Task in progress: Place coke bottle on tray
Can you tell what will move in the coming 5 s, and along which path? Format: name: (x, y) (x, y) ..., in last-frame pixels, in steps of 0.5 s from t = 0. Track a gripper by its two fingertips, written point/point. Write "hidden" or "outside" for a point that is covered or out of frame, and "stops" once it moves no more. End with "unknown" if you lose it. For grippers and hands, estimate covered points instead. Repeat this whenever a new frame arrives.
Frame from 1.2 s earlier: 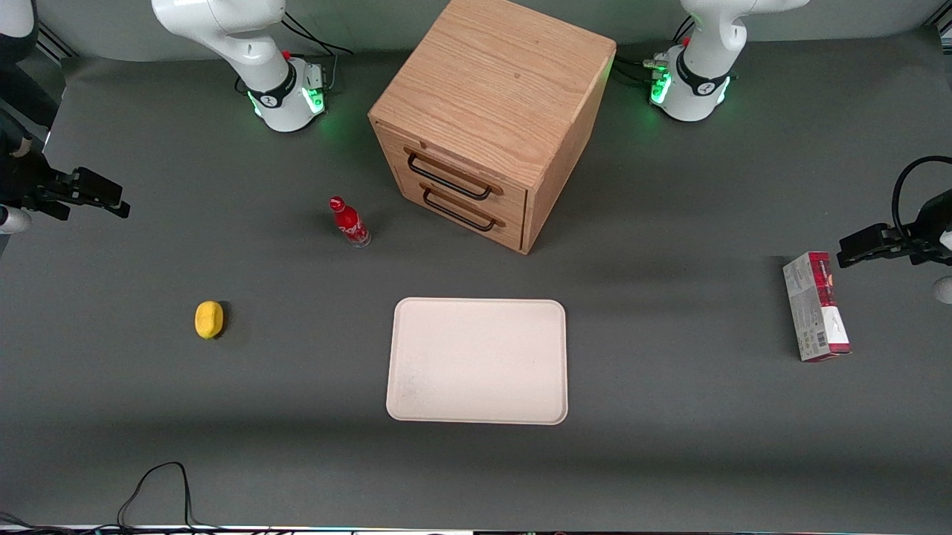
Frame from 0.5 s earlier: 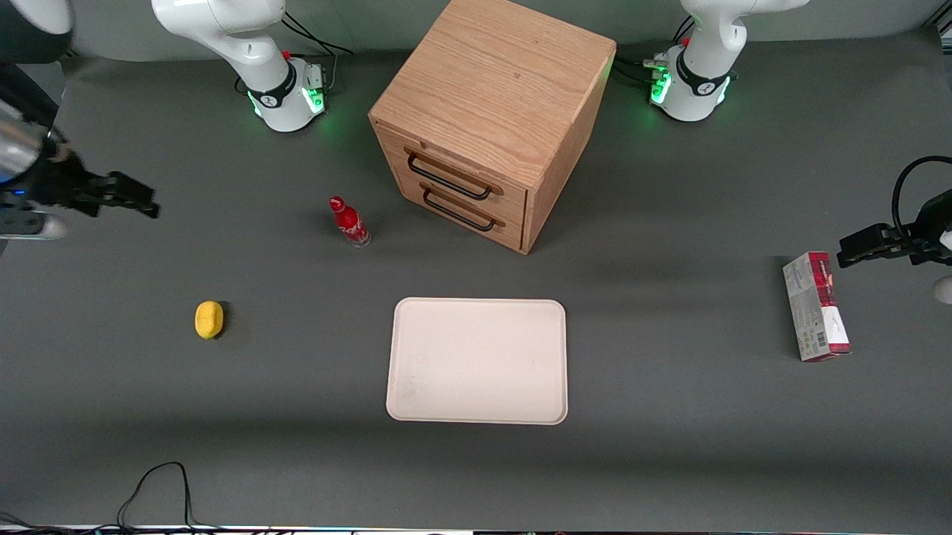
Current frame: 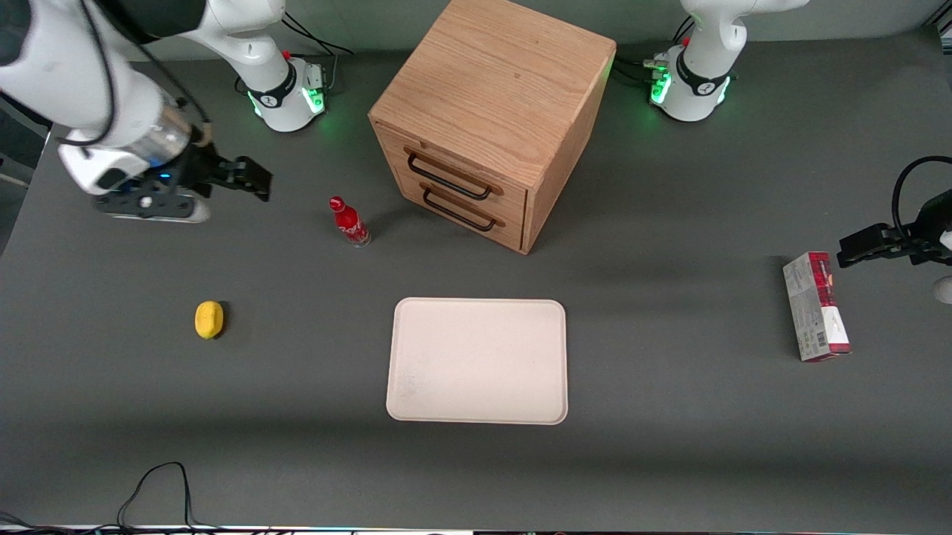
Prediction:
red coke bottle: (350, 221) (350, 221) (350, 221) (350, 221) (350, 221) (351, 229) (346, 234) (334, 263) (370, 341) (390, 378) (399, 387)
gripper: (213, 193)/(266, 196) (287, 194)/(334, 196) (306, 196)/(347, 198) (320, 201)/(360, 202) (331, 207)/(356, 208) (334, 214)/(348, 215) (328, 216)/(343, 217) (305, 242)/(325, 241) (350, 331)/(368, 329) (372, 368)/(388, 367) (382, 381)/(404, 379)

